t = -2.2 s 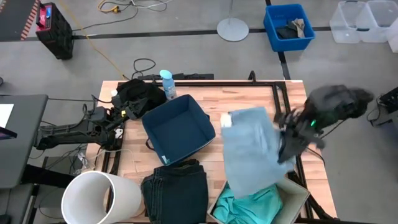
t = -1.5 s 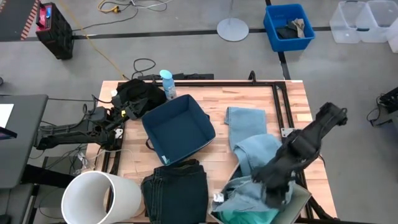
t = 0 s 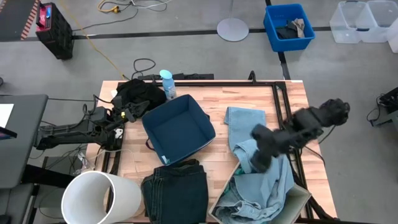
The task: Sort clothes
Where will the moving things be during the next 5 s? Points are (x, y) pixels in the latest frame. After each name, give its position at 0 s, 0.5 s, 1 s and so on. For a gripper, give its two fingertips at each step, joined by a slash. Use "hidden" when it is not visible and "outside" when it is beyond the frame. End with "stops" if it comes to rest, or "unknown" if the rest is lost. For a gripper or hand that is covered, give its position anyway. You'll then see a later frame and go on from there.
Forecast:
beige fabric bin: (259, 202) (259, 202) (259, 202) (259, 202) (259, 202) (259, 202) (259, 201) (259, 201) (260, 201) (259, 195) (258, 188)
teal garment: (248, 202) (248, 202) (248, 202) (248, 202) (248, 202) (248, 202) (248, 201) (248, 201) (248, 200) (247, 194) (245, 187)
robot's right gripper: (253, 162)/(259, 155) (233, 145)/(240, 138) (227, 152)/(233, 144) (227, 139)/(232, 131) (243, 133)/(249, 127) (237, 150)/(242, 143) (234, 158)/(239, 150) (237, 158)/(242, 149) (240, 157)/(244, 151) (242, 147)/(242, 146) (242, 129)/(242, 129)

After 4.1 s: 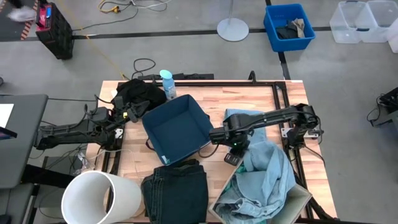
light blue jeans: (256, 172) (256, 168) (256, 163) (254, 154) (252, 147) (253, 148) (252, 152) (248, 154) stops
beige fabric bin: (260, 201) (259, 194) (258, 186) (255, 177) (253, 170) (252, 164) stops
teal garment: (248, 200) (246, 193) (245, 186) (242, 176) (240, 167) (238, 164) stops
robot's right gripper: (241, 156)/(243, 152) (240, 143)/(240, 143) (243, 126)/(243, 125) (246, 112)/(246, 112) (246, 103)/(246, 103) (259, 122)/(259, 121) (253, 160)/(253, 159) (245, 177)/(245, 176) (235, 179)/(235, 177) (243, 182)/(242, 171) (234, 141)/(237, 131)

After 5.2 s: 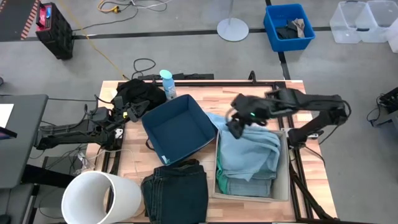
light blue jeans: (248, 156) (248, 156) (248, 156) (248, 154) (249, 152) (250, 149) (260, 164) (261, 166) (260, 166) (256, 167) (253, 168)
robot's right gripper: (226, 126)/(232, 118) (211, 128)/(217, 120) (213, 130)/(219, 123) (218, 123)/(218, 123) (227, 107)/(227, 106) (250, 115)/(250, 115) (271, 142)/(271, 142) (254, 153)/(254, 153) (226, 164)/(226, 164) (215, 177)/(215, 177) (220, 176)/(221, 172)

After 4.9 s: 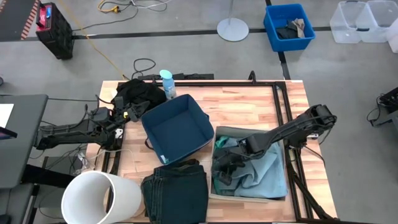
robot's left gripper: (149, 101)/(149, 101) (149, 101)/(149, 101) (147, 89)/(147, 89) (145, 84)/(149, 85) (145, 88)/(150, 88) (145, 91)/(151, 91) (141, 95)/(149, 95) (136, 101)/(143, 102) (135, 108)/(141, 108) (139, 107)/(139, 107) (134, 95)/(134, 95)
robot's right gripper: (217, 177)/(218, 174) (224, 166)/(225, 157) (214, 127)/(214, 125) (214, 101)/(215, 99) (232, 74)/(232, 72) (236, 74)/(236, 72) stops

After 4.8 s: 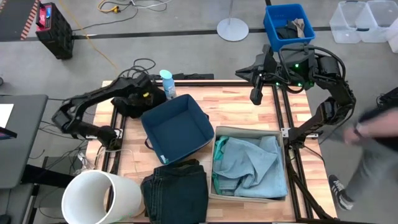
black garment: (139, 99) (139, 91) (135, 73) (135, 64) (146, 77) (160, 95) (167, 110) (174, 125) (178, 134) stops
robot's left gripper: (137, 100)/(137, 100) (128, 83)/(128, 83) (112, 57)/(112, 57) (110, 40)/(110, 40) (126, 53)/(126, 53) (142, 72)/(142, 72) (158, 86)/(158, 86) (160, 93)/(159, 95) (165, 101)/(164, 105) (172, 142)/(168, 148) (190, 171)/(188, 177)
robot's right gripper: (236, 75)/(236, 73) (236, 75)/(236, 73) (236, 75)/(236, 73) (236, 75)/(237, 73) (236, 76)/(237, 74) (236, 76)/(237, 74) (237, 76)/(237, 74) (236, 76)/(237, 74) (237, 76)/(237, 74) (237, 73)/(238, 71) (237, 83)/(237, 81)

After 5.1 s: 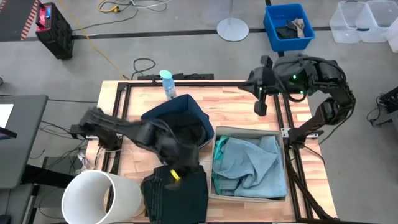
robot's left gripper: (192, 175)/(190, 181) (190, 193)/(191, 200) (180, 207)/(181, 214) (181, 211)/outside (180, 212)/outside (181, 211)/outside (177, 211)/outside (177, 204)/(180, 217) (179, 206)/(180, 208) (184, 203)/(184, 203) (186, 203)/(186, 203)

